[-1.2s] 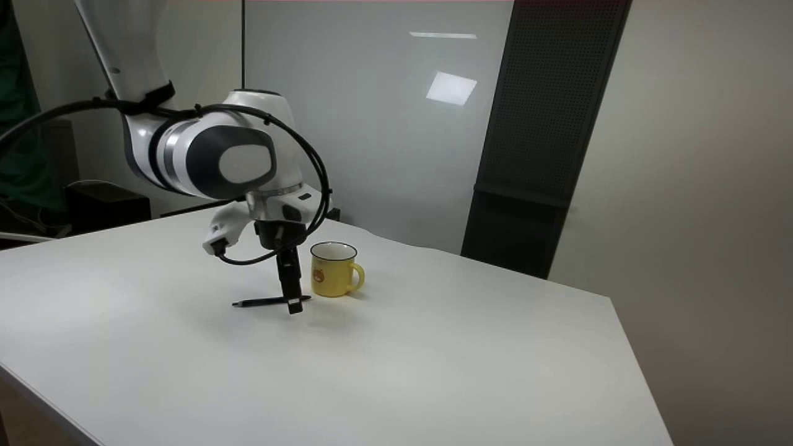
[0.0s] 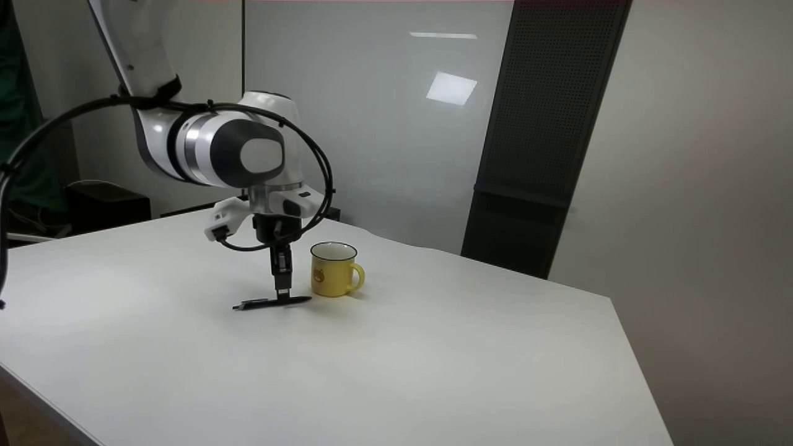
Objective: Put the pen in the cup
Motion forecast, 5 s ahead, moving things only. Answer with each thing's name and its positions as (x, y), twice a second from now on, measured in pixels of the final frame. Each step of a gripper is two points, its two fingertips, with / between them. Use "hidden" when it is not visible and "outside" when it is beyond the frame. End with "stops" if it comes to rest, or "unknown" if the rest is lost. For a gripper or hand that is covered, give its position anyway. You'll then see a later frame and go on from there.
black pen: (273, 302) (273, 302) (273, 301) (273, 301) (273, 301) (273, 301) (273, 301) (266, 288) (260, 239) (268, 198) (283, 195)
gripper: (284, 302)/(283, 298) (284, 298)/(284, 298) (284, 305)/(283, 294) (285, 308)/(283, 285) (285, 310)/(283, 286) (286, 312)/(285, 296) (289, 304)/(289, 301) (282, 295)/(282, 292) (277, 245)/(276, 242) (281, 198)/(280, 196) (302, 206)/(301, 204)

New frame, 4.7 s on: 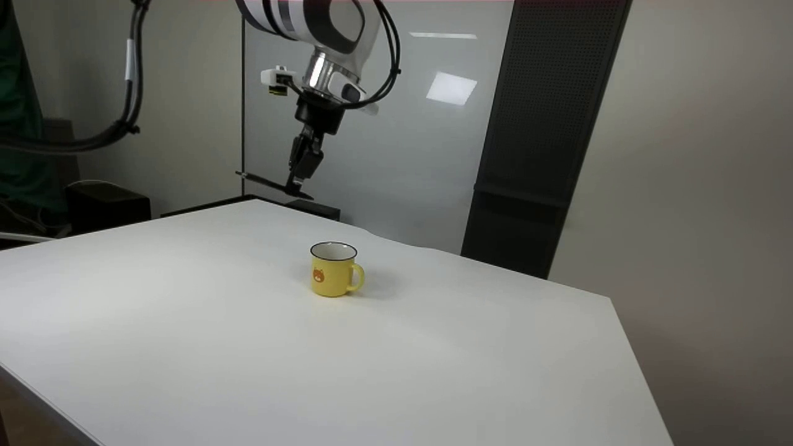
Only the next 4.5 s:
black pen: (275, 186) (291, 203) (297, 209) (299, 220) (301, 230) (310, 227) (319, 224) (326, 223) (327, 231) (326, 248)
gripper: (291, 196)/(290, 194) (306, 216)/(305, 214) (309, 222)/(308, 220) (310, 234)/(309, 231) (312, 245)/(312, 243) (304, 231)/(305, 229) (322, 231)/(323, 229) (333, 238)/(335, 235) (332, 244)/(333, 242) (331, 252)/(335, 247)

